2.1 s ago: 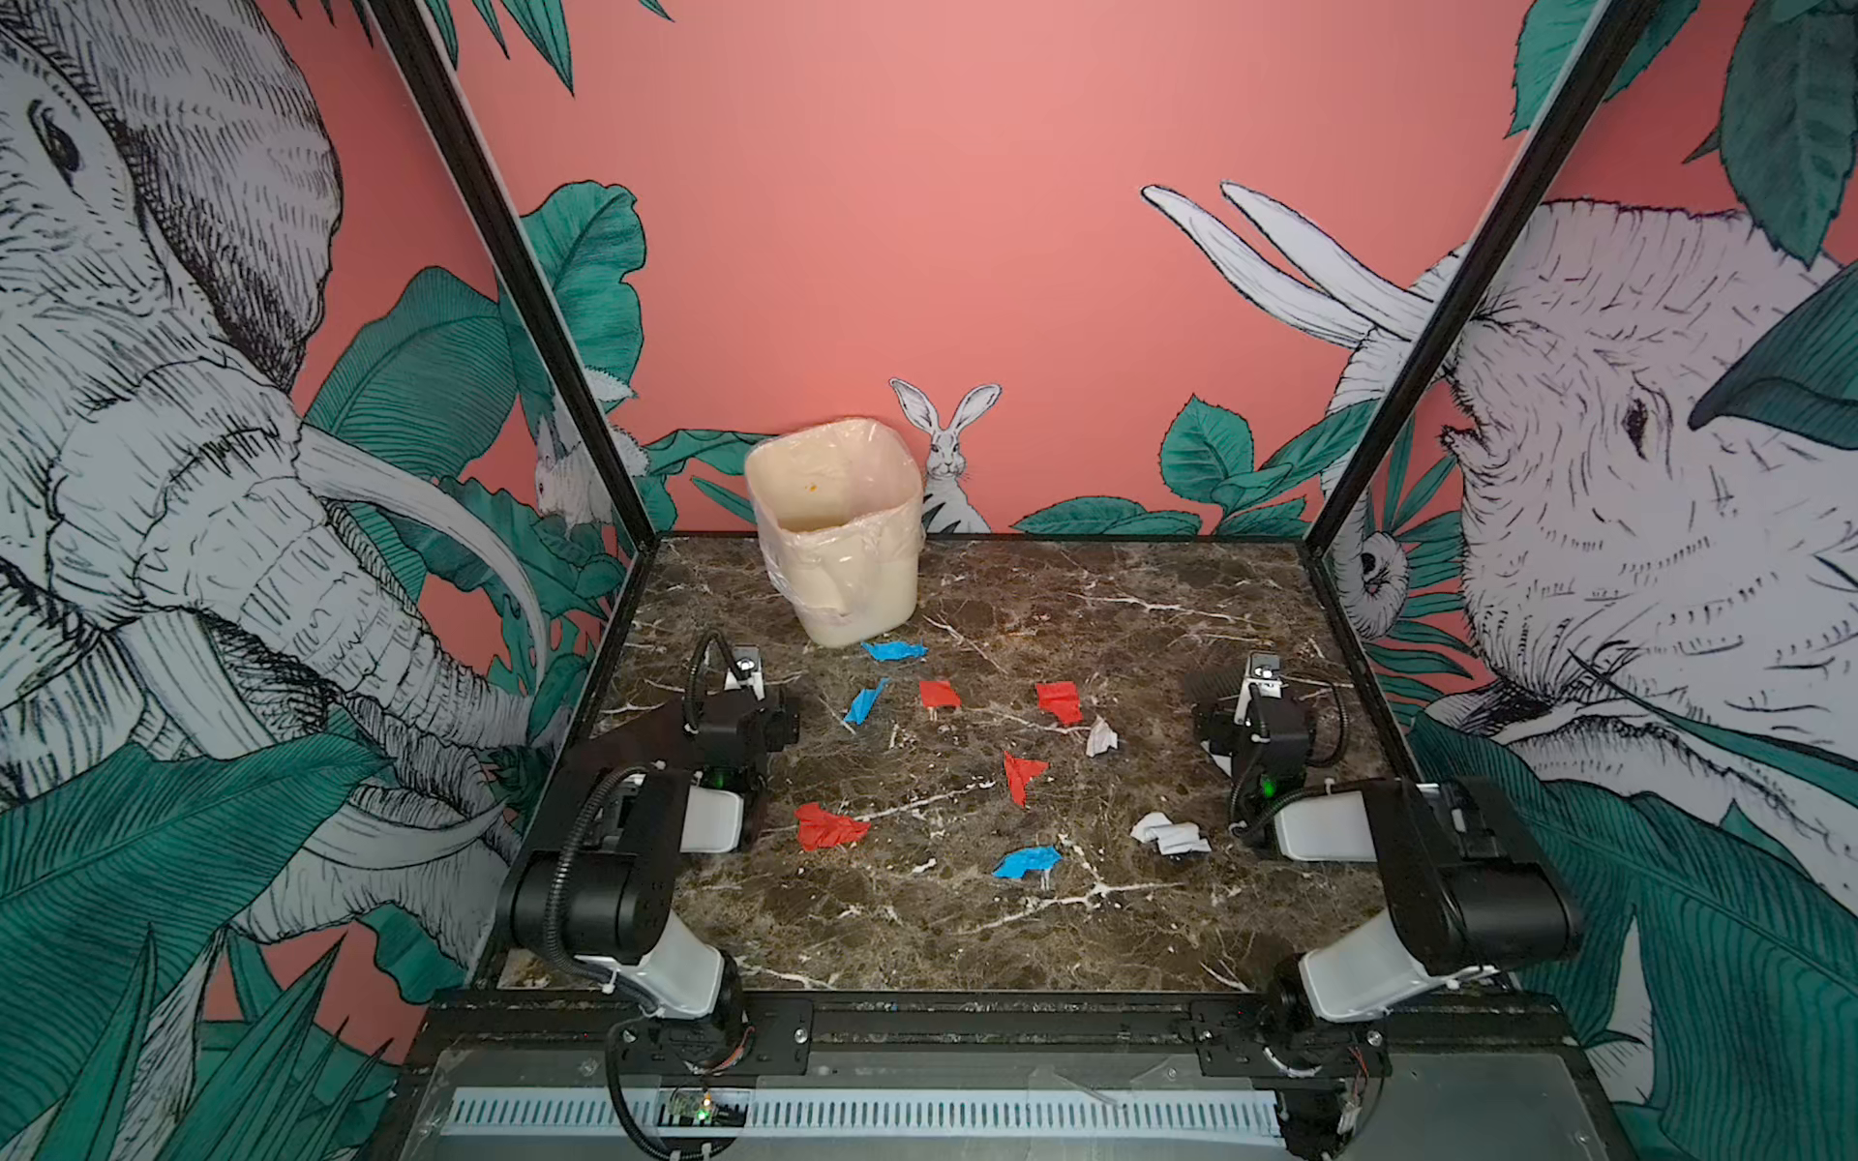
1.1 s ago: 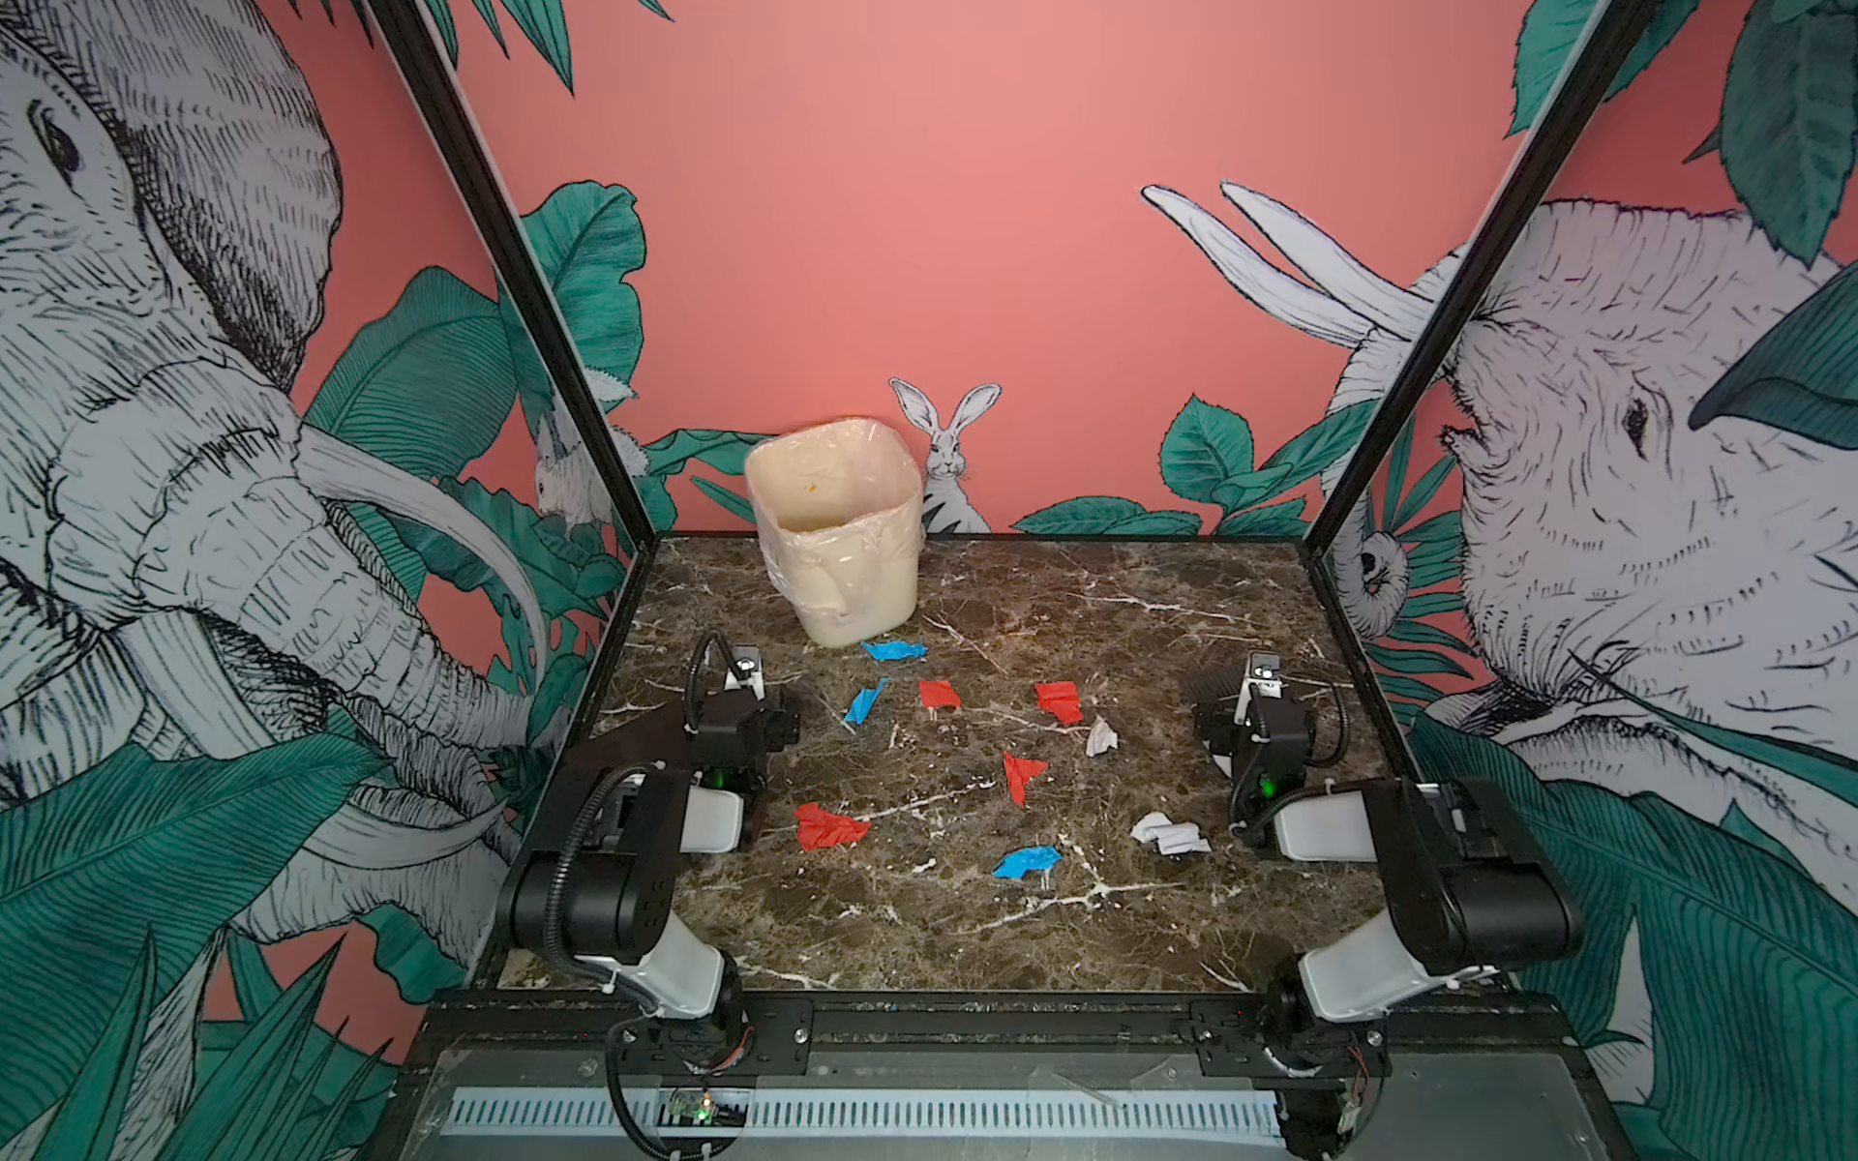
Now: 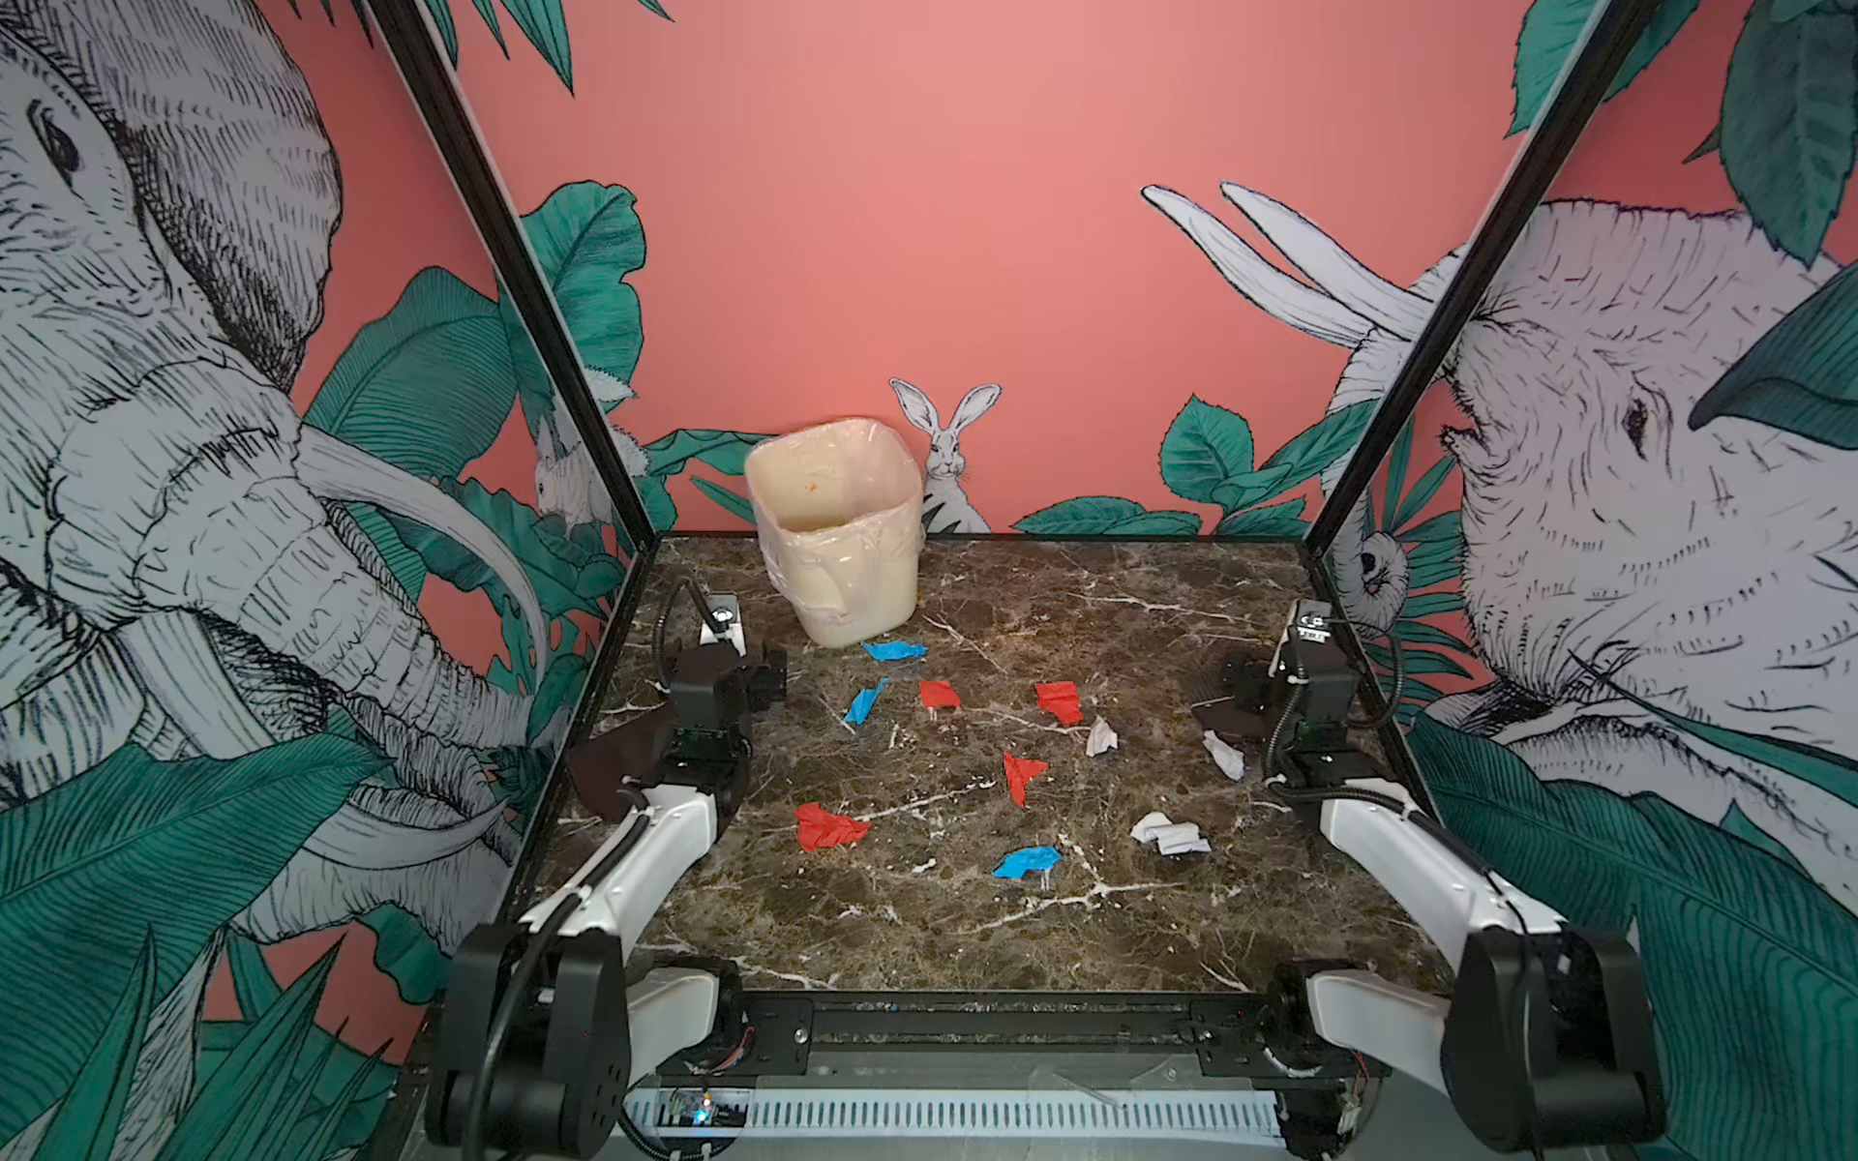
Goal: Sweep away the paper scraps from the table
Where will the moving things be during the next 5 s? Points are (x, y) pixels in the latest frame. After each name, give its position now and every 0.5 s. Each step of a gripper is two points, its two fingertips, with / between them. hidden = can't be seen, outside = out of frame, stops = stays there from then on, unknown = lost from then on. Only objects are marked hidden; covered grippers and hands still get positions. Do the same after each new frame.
dark brown hand brush: (1248, 720) (1248, 720) (1248, 720) (1248, 720) (1254, 718) (1269, 711) (1271, 705) (1277, 697) (1243, 709) (1207, 739) (1203, 735)
robot's left gripper: (688, 645)/(765, 642) (718, 697)/(795, 703) (722, 700)/(798, 709) (724, 701)/(800, 709) (721, 700)/(798, 707) (720, 702)/(798, 709) (722, 703)/(799, 710) (733, 704)/(810, 711) (808, 686)/(884, 705) (853, 685)/(927, 700) (858, 690)/(933, 706)
robot's right gripper: (1239, 647)/(1315, 665) (1300, 739)/(1370, 783) (1279, 757)/(1348, 790) (1255, 754)/(1315, 770) (1268, 761)/(1301, 769) (1275, 762)/(1289, 766) (1273, 762)/(1286, 765) (1282, 740)/(1295, 743) (1254, 695)/(1265, 696) (1203, 712)/(1227, 712) (1194, 793)/(1230, 795)

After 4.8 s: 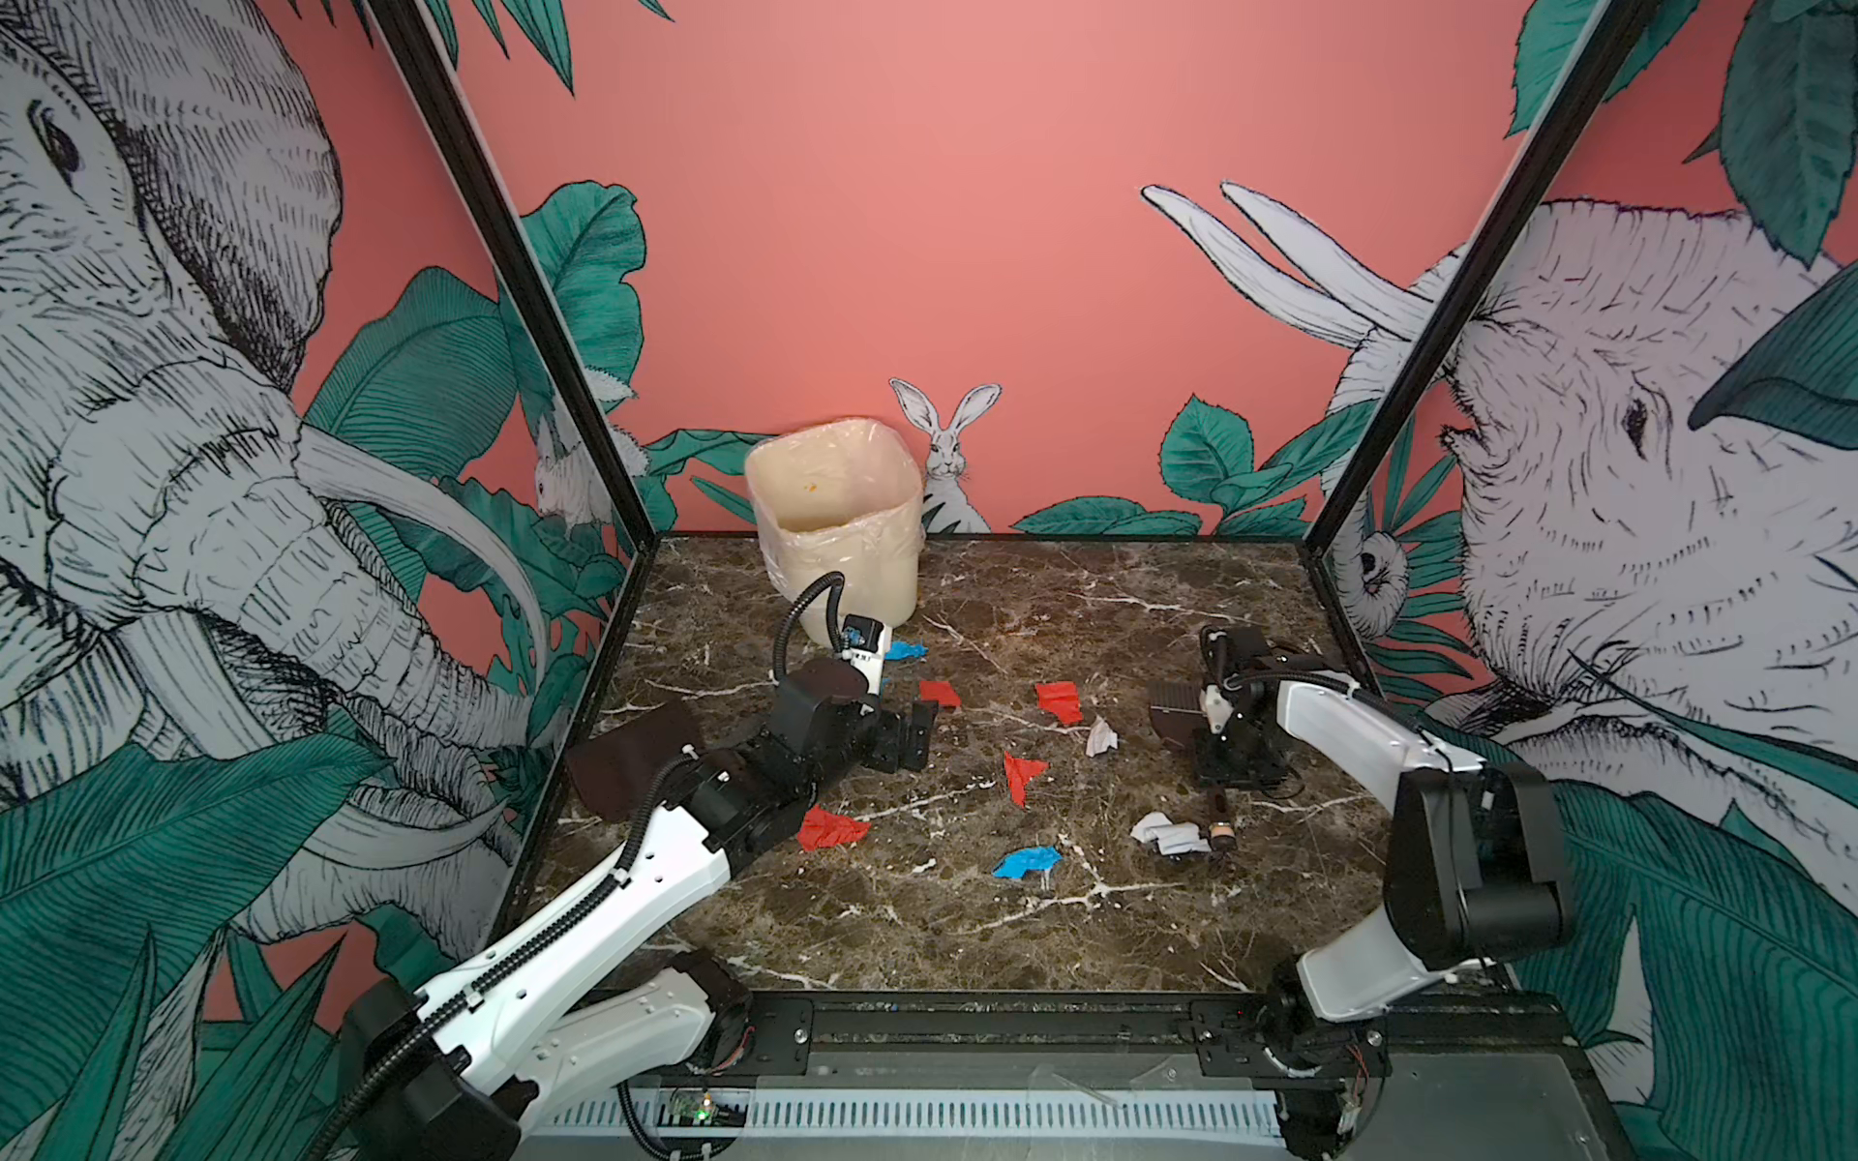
dark brown hand brush: (1205, 737) (1201, 731) (1199, 676) (1118, 617) (1044, 588) (1014, 583) (996, 583) (949, 575) (961, 522) (987, 520) (993, 517)
robot's left gripper: (860, 687)/(934, 703) (848, 691)/(924, 707) (855, 702)/(930, 717) (942, 681)/(1004, 692) (976, 623)/(1018, 622) (982, 611)/(1009, 609) (994, 610)/(1001, 609) (946, 602)/(951, 598) (961, 551)/(964, 547) (989, 546)/(992, 541) (996, 547)/(999, 542)
robot's right gripper: (1195, 784)/(1233, 786) (1207, 806)/(1218, 807) (1221, 757)/(1234, 757) (1136, 710)/(1150, 707) (1063, 697)/(1076, 691) (1043, 702)/(1055, 695) (1038, 700)/(1065, 682) (1102, 668)/(1151, 663) (1096, 623)/(1097, 633) (1094, 610)/(1082, 616) (1092, 604)/(1082, 608)

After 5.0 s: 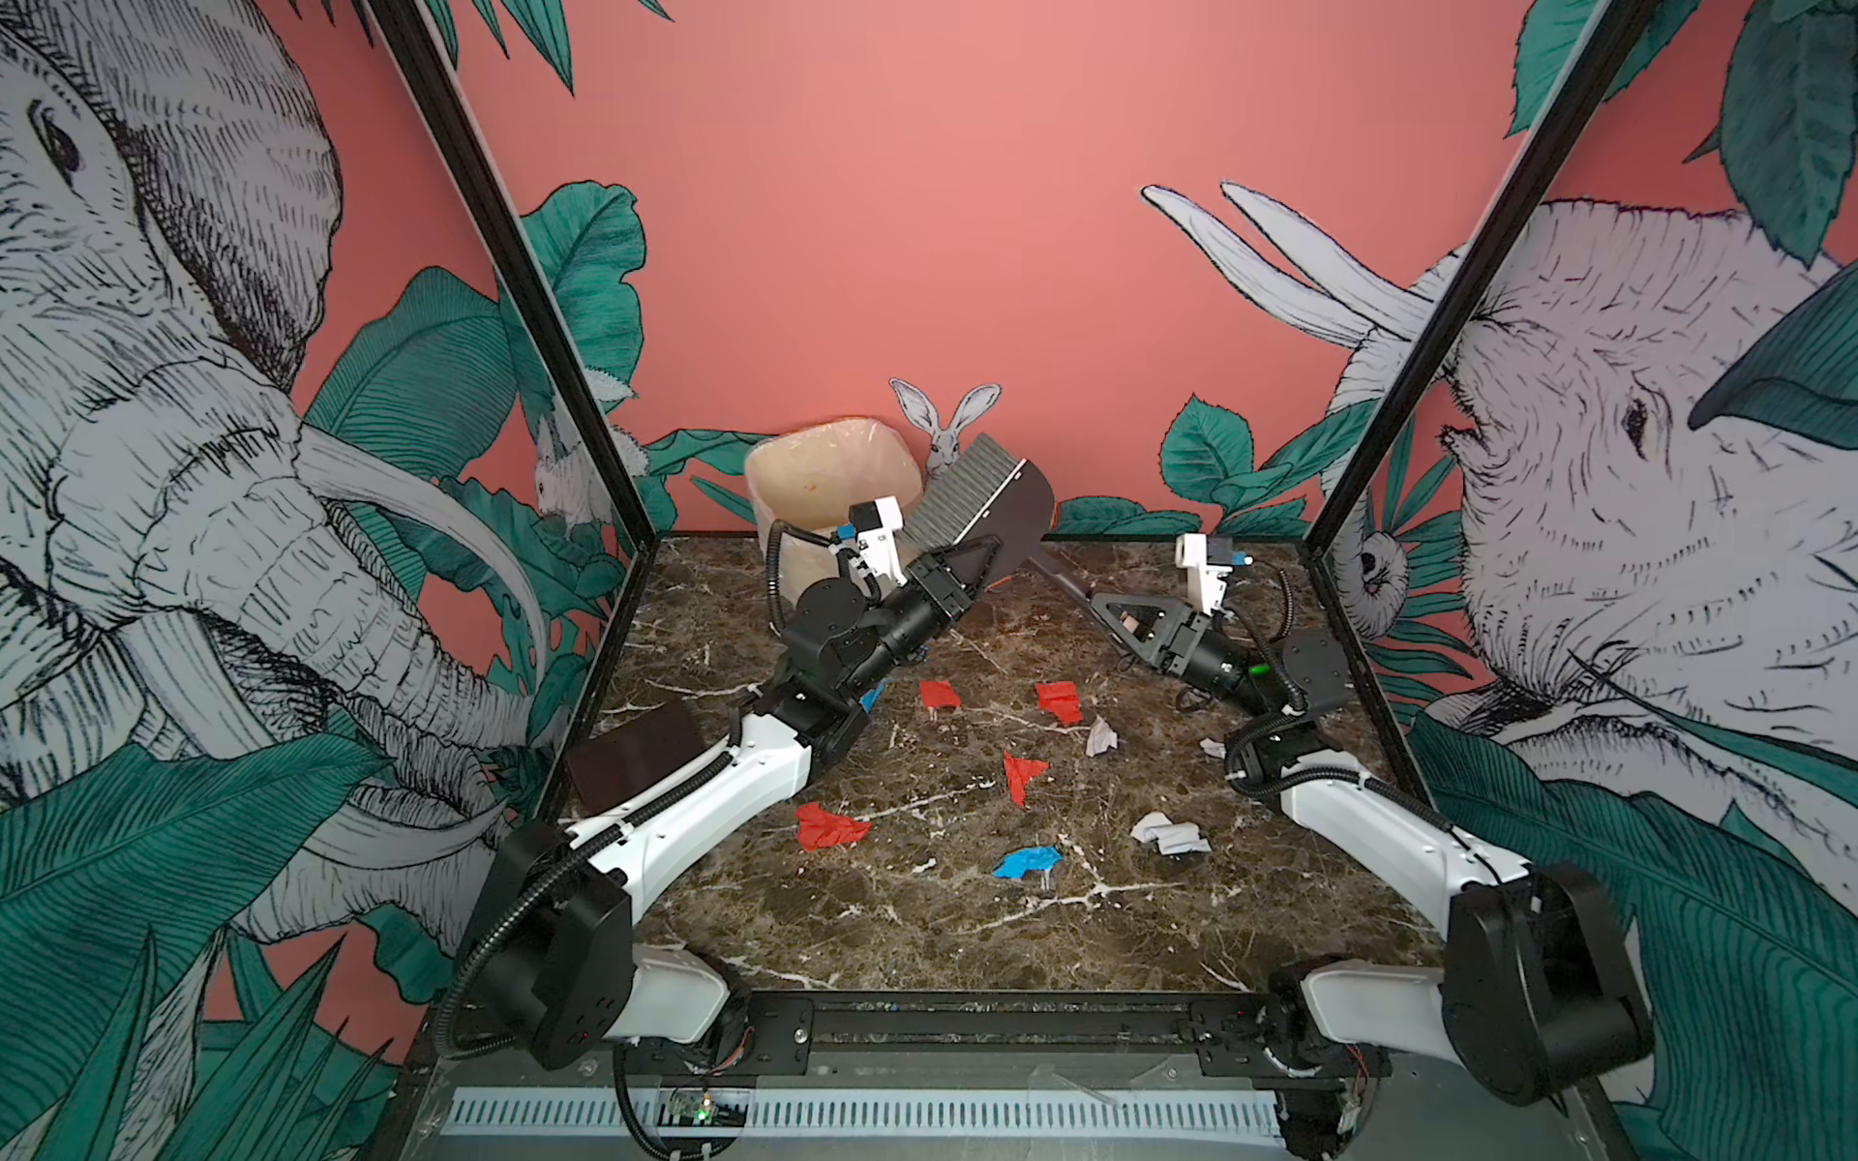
dark brown hand brush: (993, 517) (991, 513) (988, 509) (991, 504) (1003, 507) (1034, 542) (1058, 591) (1077, 627) (1078, 614) (1079, 600) (1082, 594)
small blue paper scrap: (862, 705) (862, 705) (862, 702) (887, 698) (903, 697) stops
robot's left gripper: (996, 547)/(999, 542) (996, 547)/(999, 542) (992, 540)/(994, 536) (991, 544)/(996, 537) (978, 578)/(1009, 551) (874, 653)/(929, 629) (694, 788)/(770, 745) (649, 842)/(719, 796) (646, 855)/(702, 808) (665, 867)/(710, 821) (680, 851)/(722, 809)
robot's right gripper: (1092, 604)/(1082, 608) (1092, 601)/(1085, 604) (1089, 601)/(1086, 602) (1088, 601)/(1086, 602) (1101, 596)/(1100, 598) (1130, 620)/(1134, 622) (1149, 663)/(1156, 664) (1152, 671)/(1159, 672) (1153, 649)/(1160, 649) (1160, 635)/(1167, 636) (1164, 630)/(1171, 631)

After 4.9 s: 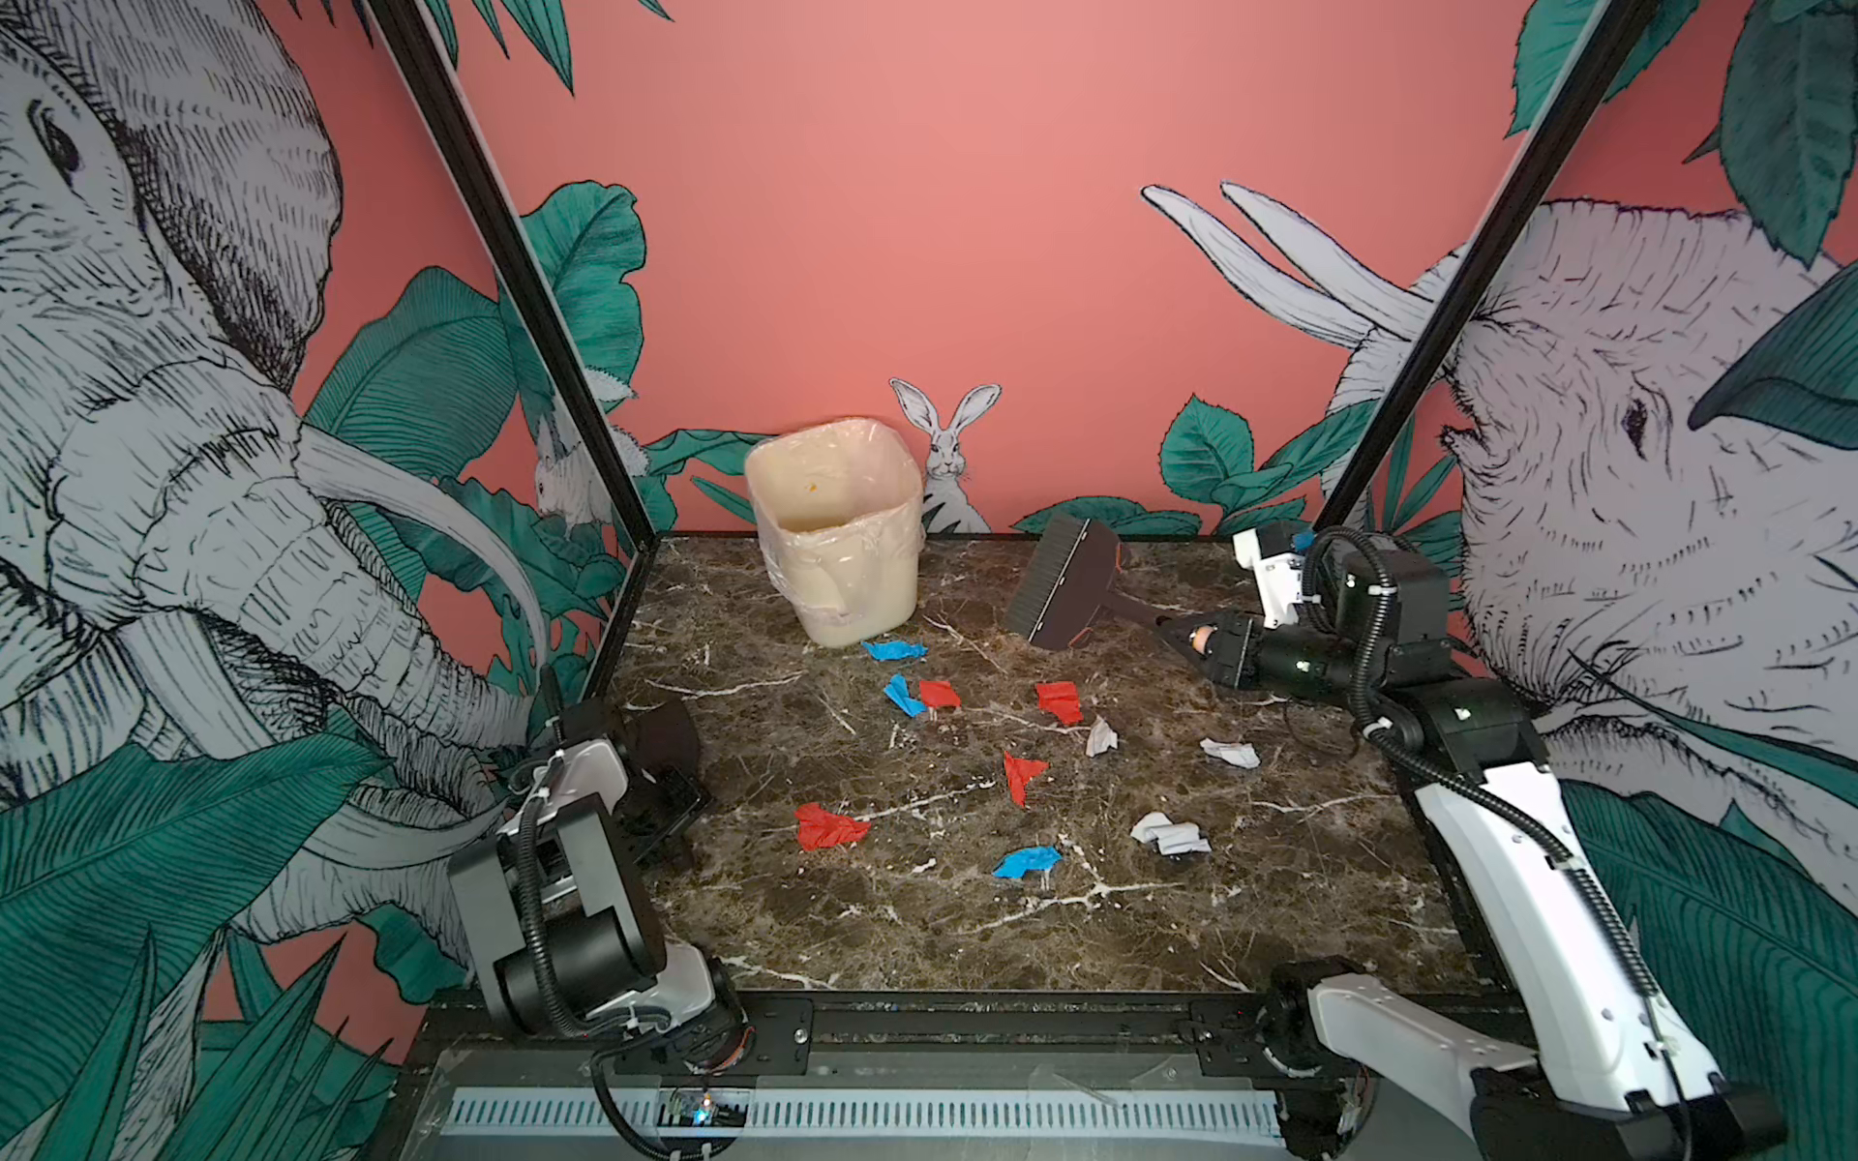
dark brown hand brush: (1080, 589) (1088, 615) (1093, 635) (1089, 633) (1086, 633) (1083, 630) (1083, 625) (1083, 621) (1085, 629) (1093, 639) (1097, 676)
dark brown dustpan: (639, 763) (640, 760) (642, 758) (642, 758) (642, 758) (642, 758) (642, 758) (642, 758) (642, 741) (662, 693) (804, 685)
robot's left gripper: (674, 856)/(716, 813) (690, 847)/(733, 808) (674, 857)/(717, 819) (671, 852)/(711, 820) (682, 845)/(715, 820) (685, 854)/(712, 834) (688, 848)/(712, 828) (691, 842)/(707, 829) (690, 838)/(706, 825) (684, 795)/(703, 784) (772, 801)/(794, 801)
robot's right gripper: (1163, 630)/(1170, 631) (1166, 668)/(1174, 669) (1170, 673)/(1177, 673) (1168, 673)/(1175, 673) (1168, 672)/(1175, 672) (1165, 671)/(1172, 671) (1166, 664)/(1173, 664) (1166, 661)/(1173, 661) (1166, 661)/(1173, 662) (1173, 667)/(1180, 669) (1171, 701)/(1181, 701)

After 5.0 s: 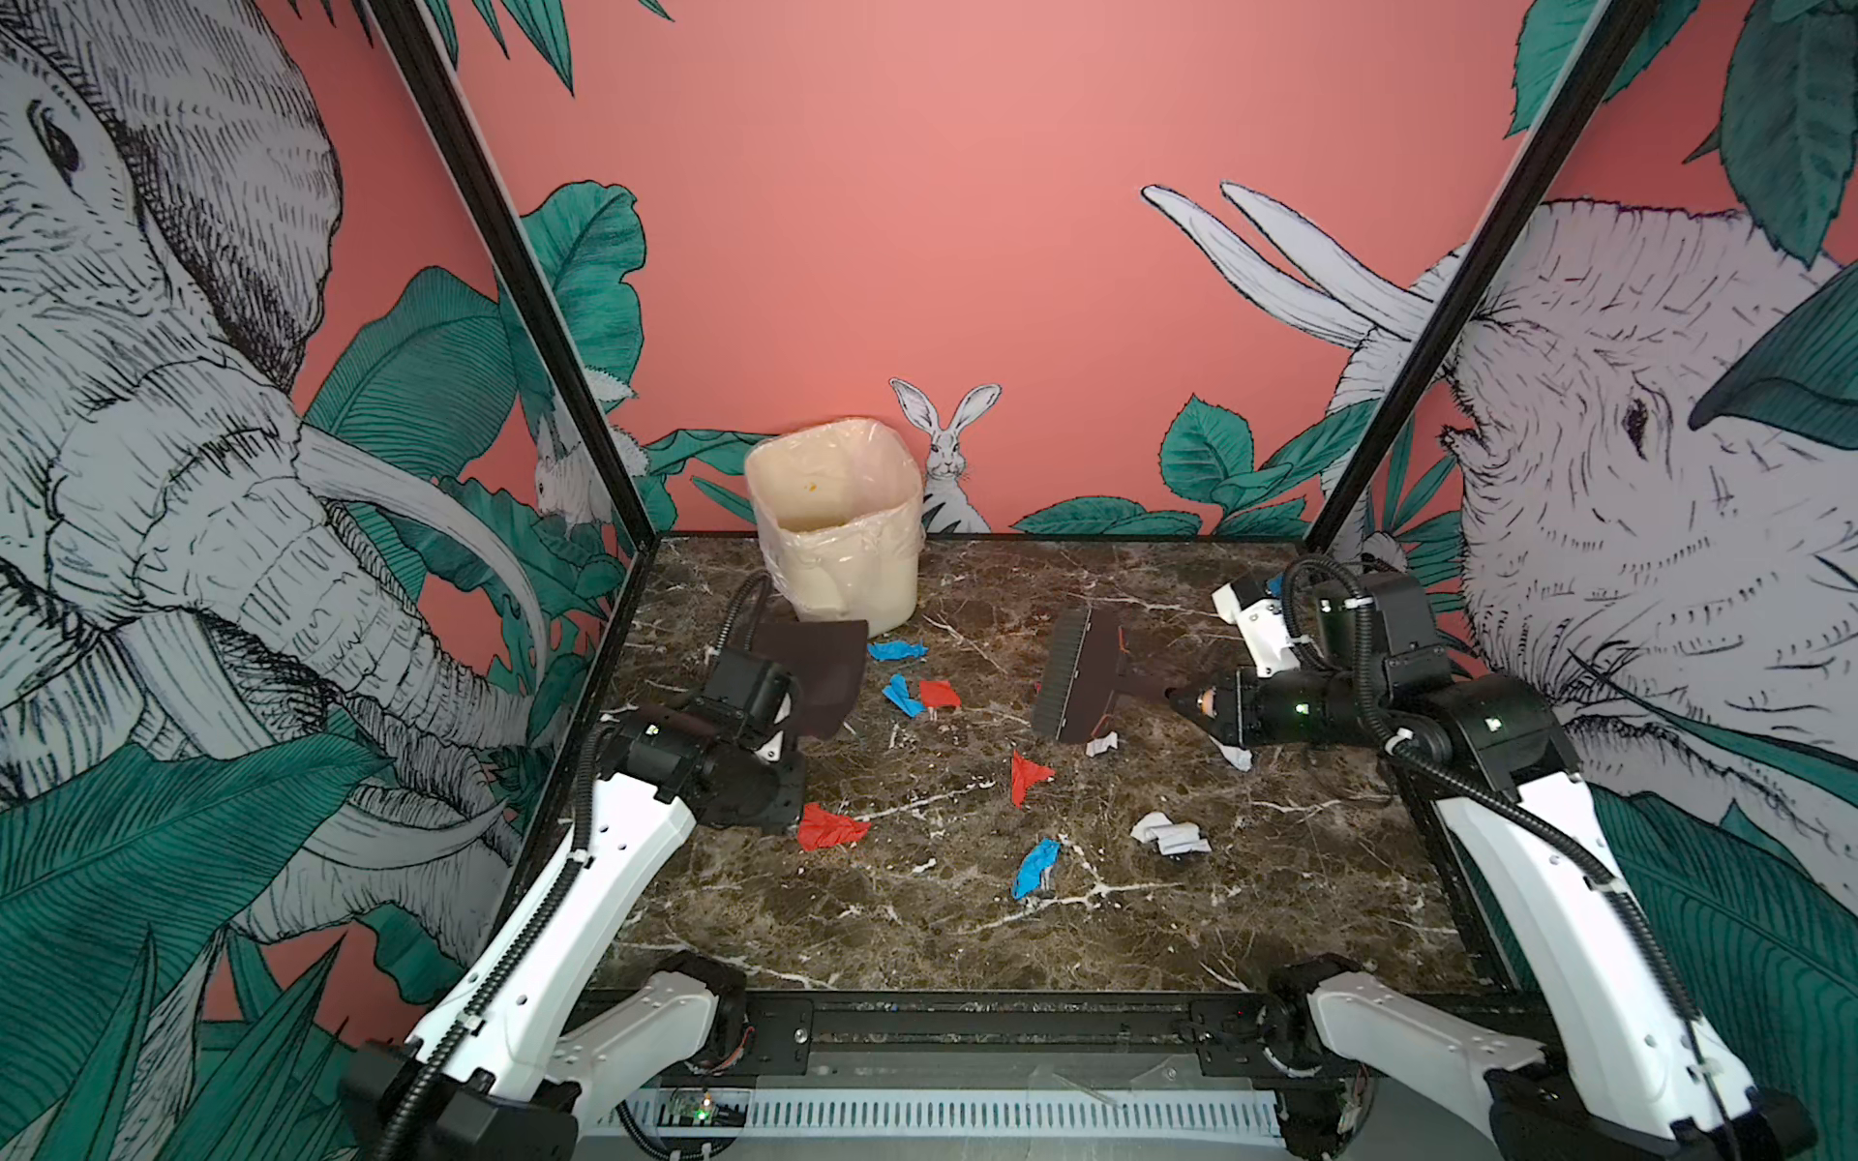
dark brown hand brush: (1097, 676) (1109, 725) (1118, 770) (1114, 800) (1109, 819) (1112, 833) (1100, 836) stops
dark brown dustpan: (804, 685) (877, 759) (940, 826) (946, 865) (939, 892) (946, 903) (949, 907) stops
robot's left gripper: (772, 801)/(794, 801) (805, 894)/(824, 907) (833, 878)/(845, 898) (827, 908)/(839, 928) (824, 923)/(836, 944) (833, 930)/(844, 952) (836, 936)/(847, 957) stops
robot's right gripper: (1171, 700)/(1181, 700) (1172, 736)/(1184, 734) (1165, 770)/(1177, 767) (1158, 793)/(1169, 789) (1144, 806)/(1155, 801) (1145, 820)/(1156, 814) (1135, 821)/(1147, 816) (1119, 816)/(1130, 810) stops

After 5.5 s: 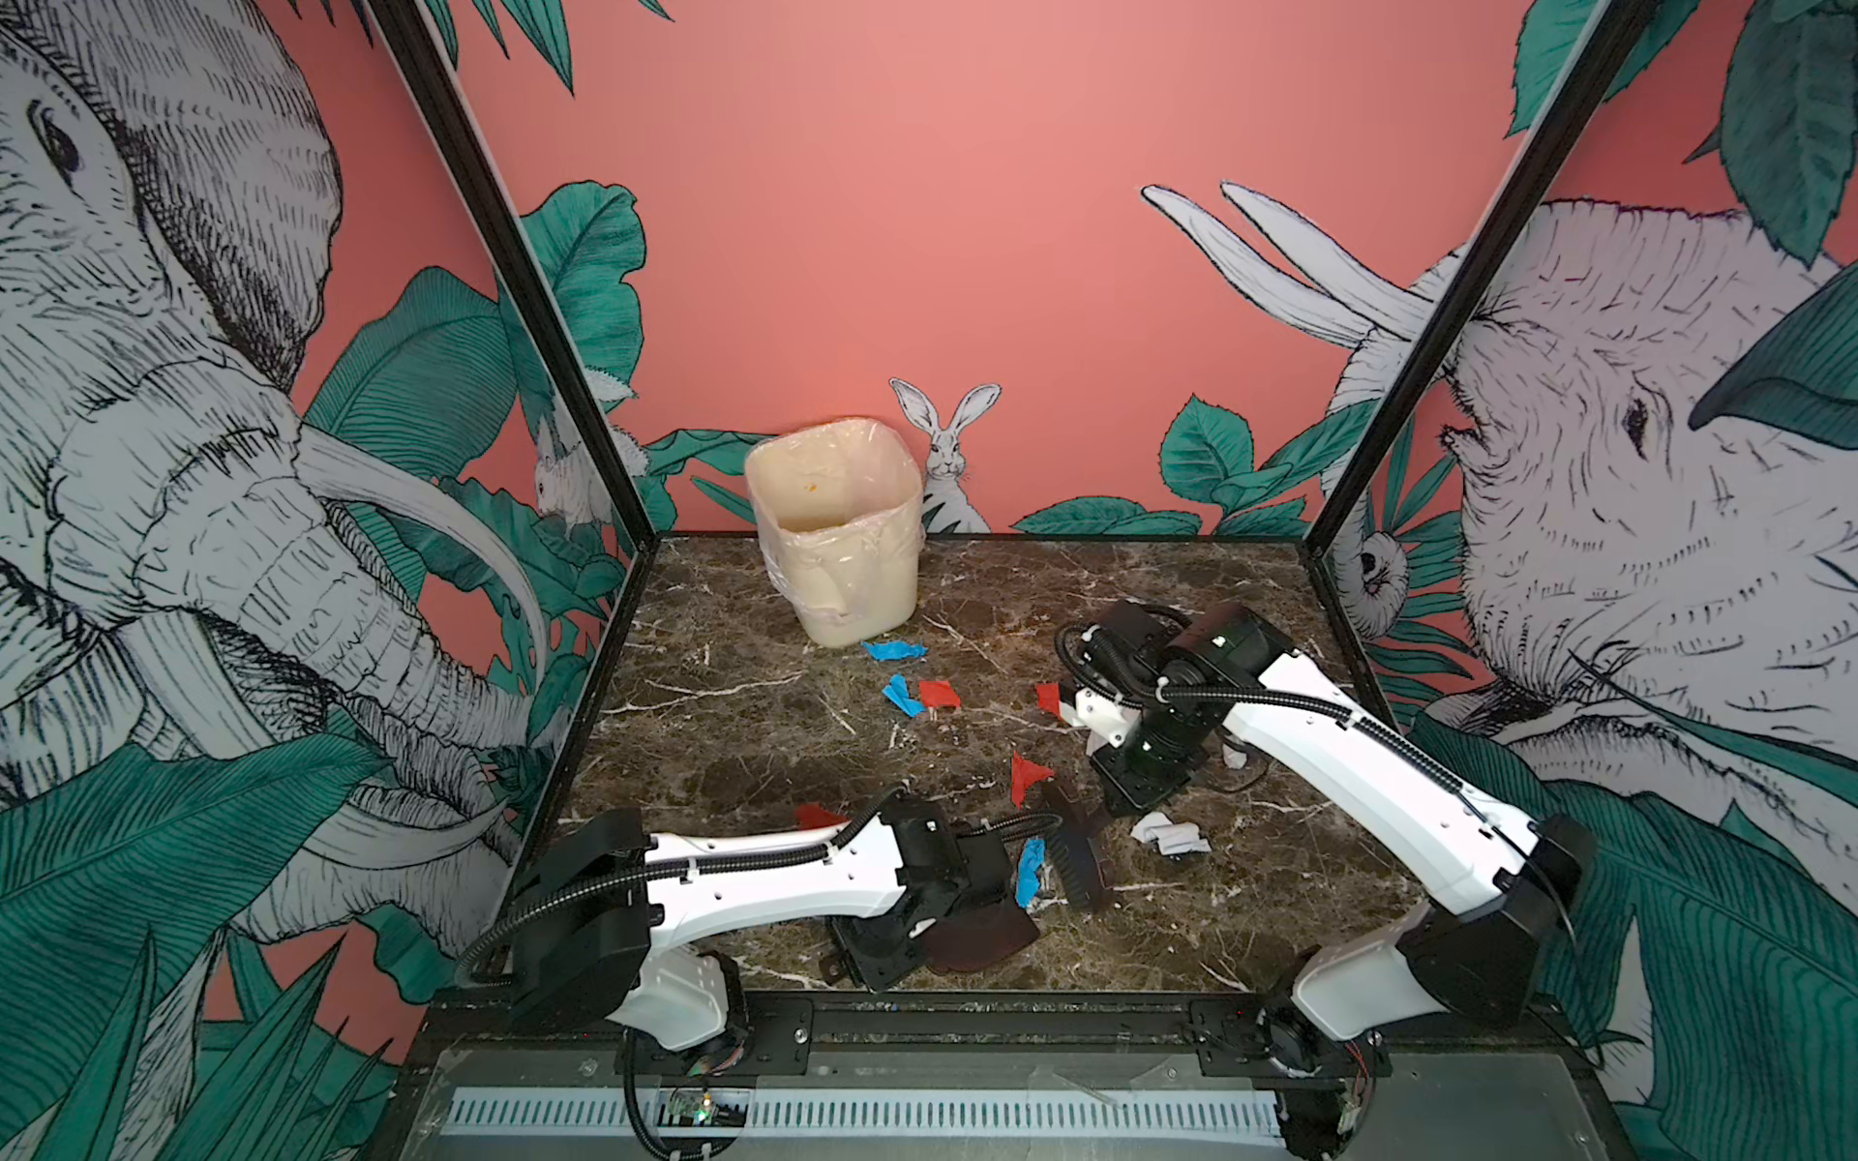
dark brown hand brush: (1086, 839) (1051, 822) (1065, 775) (1079, 781) (1086, 799) (1086, 828) (1051, 854) (1032, 853) (1058, 807) (1099, 741) (1109, 726)
dark brown dustpan: (961, 920) (961, 916) (958, 906) (960, 904) (964, 901) (969, 897) (966, 897) (958, 887) (963, 845) (969, 779) (961, 740)
blue paper scrap: (1028, 871) hidden (1007, 868) (1019, 858) (1025, 852) (1025, 851) (1000, 862) (968, 873) (974, 838) (975, 775) (964, 734)
robot's left gripper: (847, 953)/(857, 973) (846, 952)/(857, 973) (844, 938)/(856, 958) (847, 936)/(858, 957) (856, 939)/(868, 958) (862, 940)/(875, 958) (861, 940)/(873, 959) (857, 935)/(869, 954) (860, 905)/(874, 923) (871, 855)/(887, 872) (852, 814)/(870, 829)
robot's right gripper: (1110, 813)/(1120, 807) (1047, 818)/(1056, 812) (1110, 761)/(1121, 756) (1131, 767)/(1141, 761) (1108, 776)/(1119, 769) (1108, 793)/(1117, 785) (1070, 812)/(1078, 805) (1049, 818)/(1057, 811) (1109, 774)/(1117, 769) (1175, 722)/(1185, 719) (1175, 725)/(1186, 724)

